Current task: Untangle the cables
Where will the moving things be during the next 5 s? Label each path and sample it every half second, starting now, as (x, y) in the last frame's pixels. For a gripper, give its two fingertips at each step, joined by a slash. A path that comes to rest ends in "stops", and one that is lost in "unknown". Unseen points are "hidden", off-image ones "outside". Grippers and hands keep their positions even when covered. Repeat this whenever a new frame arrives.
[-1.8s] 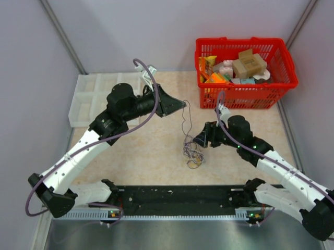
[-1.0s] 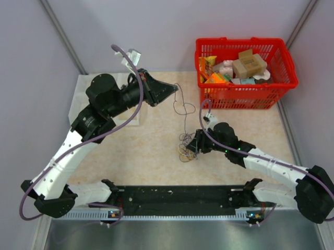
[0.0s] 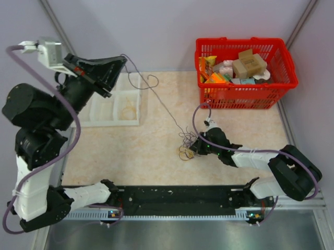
dark purple cable: (155, 97) (122, 92) (81, 89) (71, 91) (128, 96) (148, 114) (155, 140) (154, 148) (153, 147) (151, 145) (151, 145)
purple cable: (189, 141) (194, 140) (197, 141) (200, 142) (209, 142) (212, 145) stops
yellow cable: (186, 153) (188, 151) (190, 149) (194, 149) (204, 148) (210, 149) stops
short dark cable: (186, 152) (189, 151) (190, 150) (193, 149) (202, 148) (208, 149) stops
robot's left gripper: (125, 57)/(125, 57) (77, 48)/(77, 48) (22, 46)/(22, 46) (35, 48)/(35, 48) (116, 56)/(116, 56) (137, 93)/(137, 93) (163, 125)/(163, 125) (149, 142)/(149, 142) (141, 139)/(158, 138) (138, 136)/(154, 135) (133, 145)/(143, 132)
robot's right gripper: (190, 147)/(190, 147) (195, 145)/(195, 145) (195, 145)/(195, 145) (196, 145)/(196, 145) (206, 140)/(206, 140) (208, 135)/(220, 135) (205, 131)/(218, 130) (200, 133)/(211, 131) (200, 135)/(211, 133) stops

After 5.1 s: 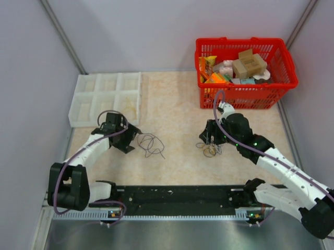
dark purple cable: (151, 145) (151, 145) (149, 140) (134, 118) (104, 93) (103, 102) (108, 110) stops
robot's left gripper: (134, 147)/(142, 134) (142, 150)/(145, 142) (141, 141)/(141, 141) (126, 110)/(126, 110) (87, 79)/(87, 79) (95, 92)/(95, 92) (105, 110)/(105, 110) (95, 103)/(104, 95) (156, 110)/(164, 109) (192, 146)/(198, 146) (211, 136)/(215, 136)
robot's right gripper: (200, 136)/(211, 133) (201, 136)/(212, 133) (201, 135)/(212, 133) (202, 134)/(213, 132) (201, 136)/(212, 133) (202, 134)/(213, 132) (200, 137)/(210, 133) (199, 137)/(209, 134) (197, 136)/(208, 136) (219, 137)/(227, 140) (221, 140)/(226, 141)

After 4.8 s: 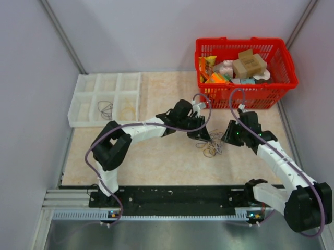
purple cable: (212, 145) (212, 145) (212, 144) (198, 128) (188, 124) (188, 124) (180, 143) (178, 147) stops
yellow cable: (210, 149) (210, 149) (209, 149) (196, 133) (184, 135) (184, 135) (182, 138) (175, 147) stops
short dark cable: (208, 149) (208, 149) (208, 149) (195, 133) (184, 137) (185, 135) (177, 149) (170, 152) stops
robot's left gripper: (208, 140)/(211, 140) (206, 137)/(213, 138) (209, 140)/(209, 140) (200, 123)/(200, 123) (189, 116)/(189, 116) (186, 112)/(186, 112) (180, 144)/(180, 144) (170, 151)/(170, 151) stops
robot's right gripper: (222, 139)/(226, 140) (217, 137)/(222, 138) (216, 136)/(221, 136) (210, 136)/(215, 137) (200, 132)/(206, 132) (196, 131)/(202, 131) (199, 133)/(205, 133) (186, 137)/(192, 136) (178, 141)/(181, 138) (176, 138)/(180, 135) (175, 140)/(178, 136)

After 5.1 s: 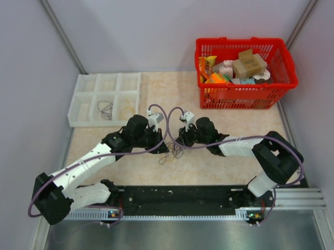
purple cable: (175, 148) (175, 144) (185, 136) (194, 120) (209, 97) (207, 92) (197, 97) (196, 99) (200, 102) (201, 102) (199, 106)
yellow cable: (174, 149) (174, 148) (180, 143) (183, 146) (191, 150) (192, 150) (189, 147) (188, 148) (191, 153) (195, 151) (195, 138)
short dark cable: (169, 153) (168, 154) (178, 152) (186, 149) (192, 150) (191, 151) (185, 151) (183, 153) (191, 158) (197, 154) (196, 141)
robot's left gripper: (169, 151)/(169, 151) (168, 153)/(168, 153) (164, 151)/(173, 153) (162, 139)/(171, 143) (165, 125)/(173, 132) (190, 120)/(196, 130) (209, 121)/(211, 125) (198, 106)/(207, 121) (189, 106)/(200, 119) (205, 118)/(205, 118) (200, 69)/(200, 69)
robot's right gripper: (175, 141)/(178, 138) (181, 129)/(181, 129) (197, 108)/(197, 108) (209, 62)/(209, 62) (235, 16)/(235, 16) (209, 19)/(209, 19) (216, 22)/(216, 22) (217, 29)/(217, 29) (216, 29)/(216, 29) (217, 29)/(217, 29) (208, 58)/(208, 58)

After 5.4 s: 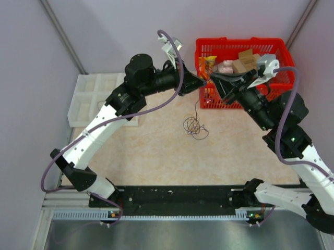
purple cable: (198, 110) (194, 108) (191, 107) (189, 102) (180, 95) (130, 95) (161, 93) (140, 119) (138, 133) (142, 122) (144, 134)
yellow cable: (195, 127) (193, 132) (182, 131) (184, 128) (184, 128) (186, 143) (191, 145) stops
short dark cable: (196, 130) (193, 135) (185, 135) (189, 132) (188, 132) (192, 148) (197, 153) stops
robot's left gripper: (206, 82)/(206, 82) (198, 83)/(198, 83) (198, 85)/(198, 85) (193, 85)/(193, 85) (175, 71)/(175, 71) (145, 53)/(145, 53) (166, 71)/(166, 71) (142, 99)/(142, 99) (140, 124)/(140, 124) (135, 111)/(135, 111) (140, 130)/(140, 130)
robot's right gripper: (211, 73)/(212, 72) (200, 132)/(215, 126) (187, 133)/(195, 127) (189, 130)/(190, 130) (190, 131)/(191, 131) (193, 148)/(198, 146) (197, 140)/(206, 137) (193, 139)/(202, 136) stops

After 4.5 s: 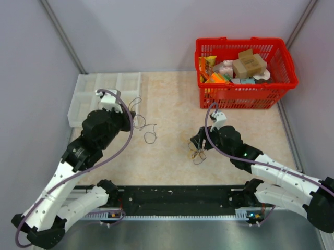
purple cable: (142, 121) (144, 135) (150, 134) (145, 139) (142, 141) (142, 142) (141, 142) (141, 143) (142, 142) (143, 142) (139, 129)
robot's left gripper: (135, 112)/(135, 112) (141, 131)/(141, 131) (140, 137)/(152, 137) (137, 136)/(151, 133) (137, 140)/(149, 135) (136, 133)/(151, 132) (136, 137)/(152, 135) (141, 142)/(154, 141) (144, 141)/(151, 141) (146, 139)/(146, 139) (137, 109)/(137, 109)
robot's right gripper: (191, 138)/(201, 135) (191, 138)/(201, 135) (192, 138)/(201, 135) (192, 137)/(201, 135) (192, 137)/(201, 135) (193, 137)/(202, 134) (194, 134)/(204, 132) (195, 134)/(204, 132) (196, 135)/(206, 133) stops

